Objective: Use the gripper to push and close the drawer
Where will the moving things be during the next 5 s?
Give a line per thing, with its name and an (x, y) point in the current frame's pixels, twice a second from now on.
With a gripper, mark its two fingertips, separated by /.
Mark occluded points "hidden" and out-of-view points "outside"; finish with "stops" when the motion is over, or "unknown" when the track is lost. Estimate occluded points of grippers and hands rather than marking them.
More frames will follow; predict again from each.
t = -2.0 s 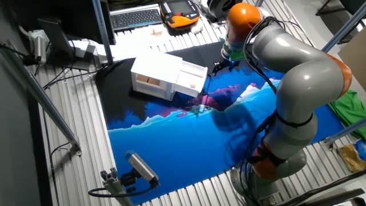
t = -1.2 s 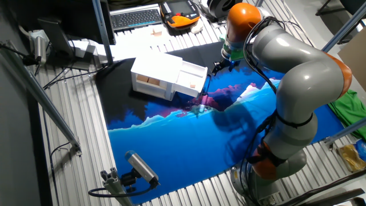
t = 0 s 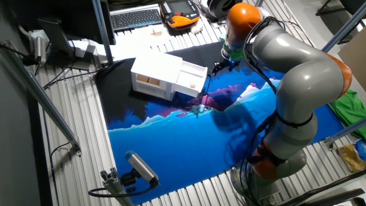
gripper: (214, 74)/(228, 70) (215, 74)/(227, 71) (218, 74)/(224, 72) (221, 73)/(221, 73) (221, 73)/(221, 73) (220, 75)/(220, 75) (219, 76)/(219, 76) (218, 77)/(218, 77) (217, 78)/(217, 78) stops

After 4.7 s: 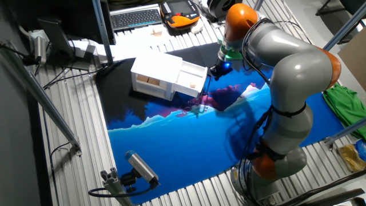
white drawer with black handle: (184, 78) (184, 78) (184, 78) (184, 78) (184, 78) (184, 78) (183, 78) (181, 78) (180, 78) (178, 77) (176, 77)
gripper: (216, 79)/(216, 79) (215, 79)/(215, 79) (214, 79)/(214, 79) (212, 82)/(212, 82) (210, 82)/(210, 82) (207, 81)/(207, 81) (206, 81)/(206, 81) (204, 81)/(204, 81) (202, 81)/(202, 81) (199, 80)/(199, 80) (198, 80)/(198, 80)

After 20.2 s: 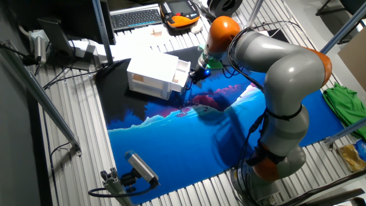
white drawer with black handle: (168, 74) (167, 73) (166, 73) (163, 72) (160, 72) (157, 71) (154, 71) stops
gripper: (194, 82)/(194, 82) (193, 81)/(193, 81) (192, 80)/(192, 80) (190, 79)/(190, 79) (186, 78)/(186, 78) (183, 78)/(183, 78) (181, 78)/(181, 78) (179, 79)/(179, 79) (181, 77)/(181, 77) (182, 75)/(182, 75) (185, 74)/(185, 74)

